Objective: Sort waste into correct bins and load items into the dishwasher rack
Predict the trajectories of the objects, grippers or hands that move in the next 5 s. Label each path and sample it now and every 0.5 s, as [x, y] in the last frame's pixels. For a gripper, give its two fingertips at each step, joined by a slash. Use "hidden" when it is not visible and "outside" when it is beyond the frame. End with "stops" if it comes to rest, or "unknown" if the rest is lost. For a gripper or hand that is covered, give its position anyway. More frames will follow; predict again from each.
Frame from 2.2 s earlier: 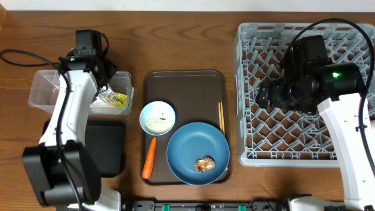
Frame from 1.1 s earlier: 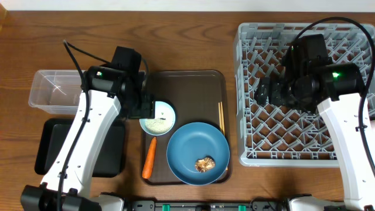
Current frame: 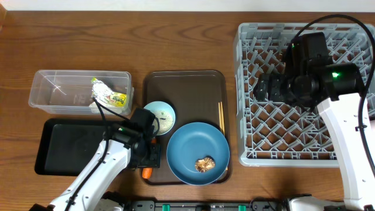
orange carrot: [149, 158] [150, 159] [152, 159] [154, 159] [155, 159] [155, 161] [149, 156] [122, 143] [91, 138] [93, 141] [93, 144]
robot's left gripper: [144, 162]/[159, 162] [149, 158]/[164, 157] [150, 164]/[164, 161] [155, 160]/[162, 159] [154, 160]/[162, 158] [154, 167]/[160, 166] [154, 160]/[160, 158] [120, 145]/[125, 141] [87, 144]/[90, 138] [93, 150]/[97, 136] [102, 140]/[112, 126]

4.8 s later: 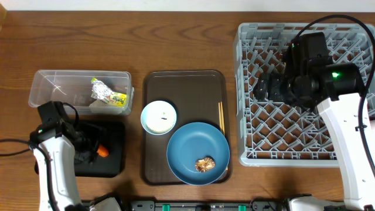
blue plate: [198, 154] [198, 154] [198, 154] [198, 154] [198, 154] [198, 154] [198, 154] [200, 154] [201, 154] [201, 156] [197, 162]
brown food scrap: [204, 165] [204, 165] [204, 165] [204, 165] [204, 165] [204, 165] [205, 165] [205, 165] [206, 165] [205, 168] [199, 173]
robot's left gripper: [96, 150]/[103, 134] [124, 124]/[139, 118] [153, 140]/[170, 143] [154, 153]/[171, 158] [149, 147]/[170, 151] [155, 156]/[175, 161] [168, 158]/[179, 162] [168, 159]/[178, 162] [172, 157]/[177, 158] [173, 155]/[174, 155] [169, 157]/[170, 157]

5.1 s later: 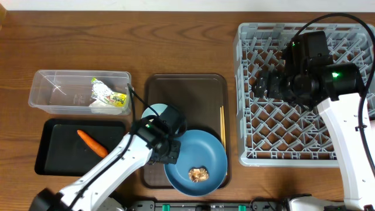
blue plate: [196, 163] [176, 146] [118, 131] [75, 137] [54, 143] [47, 145] [45, 142] [47, 139] [61, 138] [98, 97] [154, 88]
brown food scrap: [198, 175] [190, 160] [137, 138] [97, 141] hidden [70, 154] [71, 149] [77, 144] [106, 136] [112, 136] [112, 135]
robot's left gripper: [168, 156]/[169, 156] [151, 143]/[152, 143] [77, 149]/[78, 148] [40, 159]/[41, 159] [18, 160]/[19, 159] [17, 153]/[17, 153] [15, 146]/[16, 146] [17, 142]/[18, 142] [23, 142]/[24, 142] [53, 104]/[54, 104] [114, 86]/[115, 86]
robot's right gripper: [254, 88]/[285, 94] [254, 87]/[285, 93] [254, 87]/[285, 93] [254, 86]/[286, 92] [255, 86]/[286, 92] [255, 86]/[286, 92] [255, 86]/[286, 92] [255, 87]/[286, 93] [255, 87]/[286, 93] [237, 77]/[263, 82] [197, 86]/[217, 80]

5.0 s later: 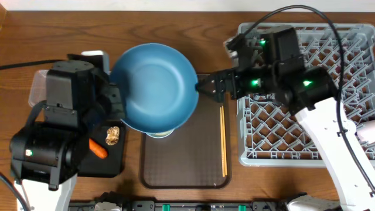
blue plate: [154, 88] [176, 87] [176, 86] [192, 78] [253, 61] [332, 48] [356, 44] [355, 47] [352, 50] [345, 55] [339, 57]
robot's left gripper: [114, 86]/[115, 86] [137, 78]/[138, 78] [138, 77]/[139, 77] [126, 74]/[164, 81] [126, 74]/[164, 81] [126, 74]/[164, 82] [125, 76]/[163, 83] [125, 78]/[163, 85] [129, 76]/[166, 83] stops
robot's right gripper: [197, 86]/[217, 80] [195, 90]/[203, 85] [202, 85]/[203, 85] [210, 82]/[210, 82] [289, 71]/[289, 71] outside [372, 76]/[372, 76] [372, 71]/[372, 71] [364, 75]/[364, 75] [352, 74]/[365, 79] [343, 72]/[364, 80]

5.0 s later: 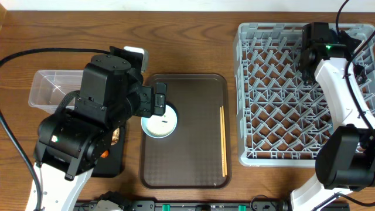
robot's left gripper: [129, 79]/[166, 86] [128, 81]/[165, 88] [118, 98]/[156, 106] [129, 114]/[162, 113] [133, 123]/[159, 121] [139, 125]/[158, 123] [138, 126]/[151, 124] [139, 124]/[149, 122] [140, 122]/[147, 121] [143, 126]/[144, 126] [141, 124]/[142, 124]
robot's right gripper: [343, 72]/[364, 80] [314, 60]/[343, 66] [250, 61]/[281, 62] [232, 78]/[260, 76] [235, 80]/[264, 82] [233, 85]/[261, 87] stops

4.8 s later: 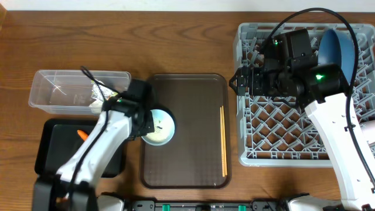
small light blue bowl: [156, 127] [162, 121] [178, 124] [179, 124] [179, 124] [169, 130] [122, 132] [67, 145] hidden hidden hidden
white rice: [157, 130] [162, 124] [179, 125] [179, 126] [179, 125] [169, 133] [122, 136] [67, 149] [74, 150] [81, 152] [87, 152]
robot's left gripper: [140, 129]/[140, 129] [145, 123]/[146, 123] [163, 126]/[163, 126] [163, 124]/[168, 123] [165, 127]/[165, 127] [152, 134]/[153, 134] [96, 142]/[96, 142] [44, 159]/[45, 159] [29, 166]/[29, 165] [26, 164]/[27, 164] [31, 156]/[32, 156]

